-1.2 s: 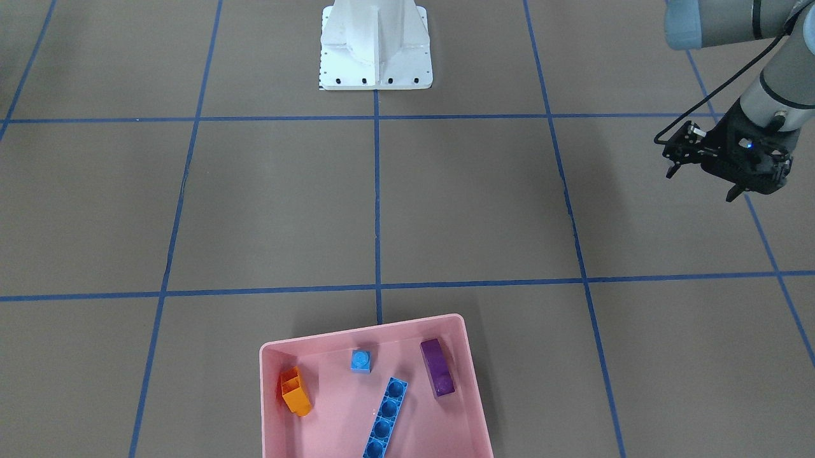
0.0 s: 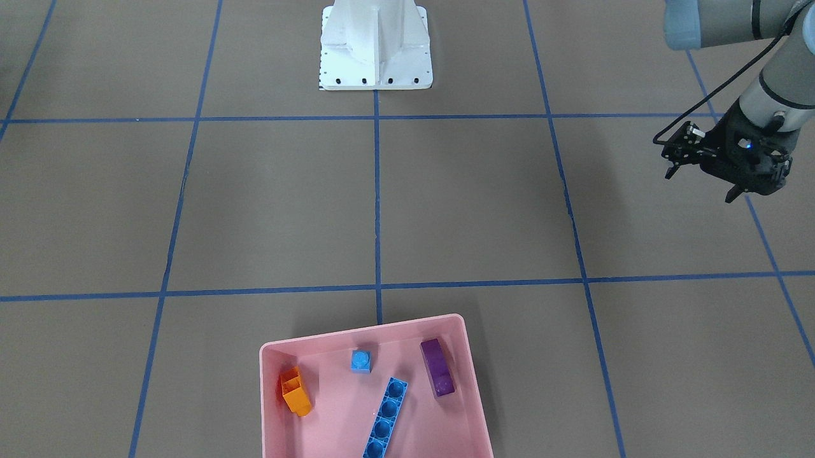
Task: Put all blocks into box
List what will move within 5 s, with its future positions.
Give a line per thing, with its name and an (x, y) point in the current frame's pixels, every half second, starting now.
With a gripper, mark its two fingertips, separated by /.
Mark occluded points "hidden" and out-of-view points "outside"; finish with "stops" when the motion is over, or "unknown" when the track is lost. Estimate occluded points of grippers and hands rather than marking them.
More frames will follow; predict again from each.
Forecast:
green block: hidden hidden hidden (16, 174) (39, 220) (111, 255) (183, 291) (263, 328) (347, 366) (381, 365) (402, 353)
robot's left gripper: (726, 198)/(670, 177) (729, 198)/(674, 176) (761, 190)/(705, 173) outside/(768, 154) outside outside stops
robot's right gripper: outside outside (3, 124)/outside (20, 175)/(3, 175) (44, 219)/(24, 218) (116, 242)/(91, 239) (201, 291)/(174, 286) (288, 344)/(263, 339) (365, 367)/(343, 363) (404, 359)/(383, 356) (410, 353)/(389, 349)

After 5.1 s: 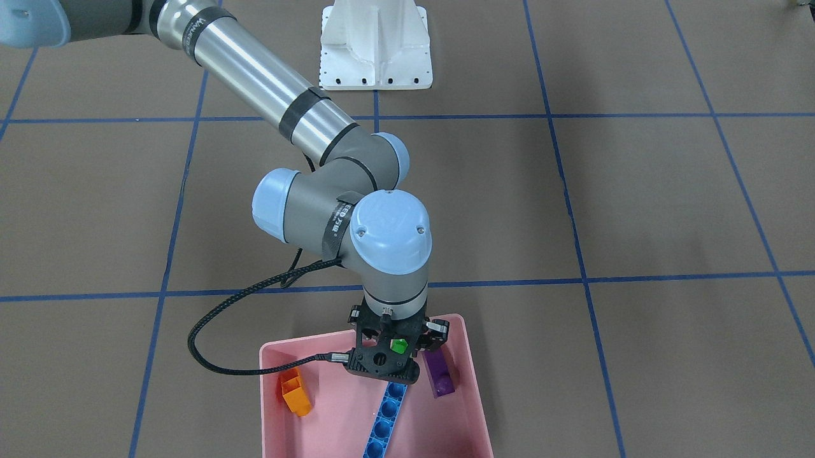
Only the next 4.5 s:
robot's right gripper: (412, 352)/(389, 348) (443, 346)/(389, 337) (415, 335)/(354, 326) (262, 306)/(193, 303) (33, 253)/outside outside outside outside outside outside

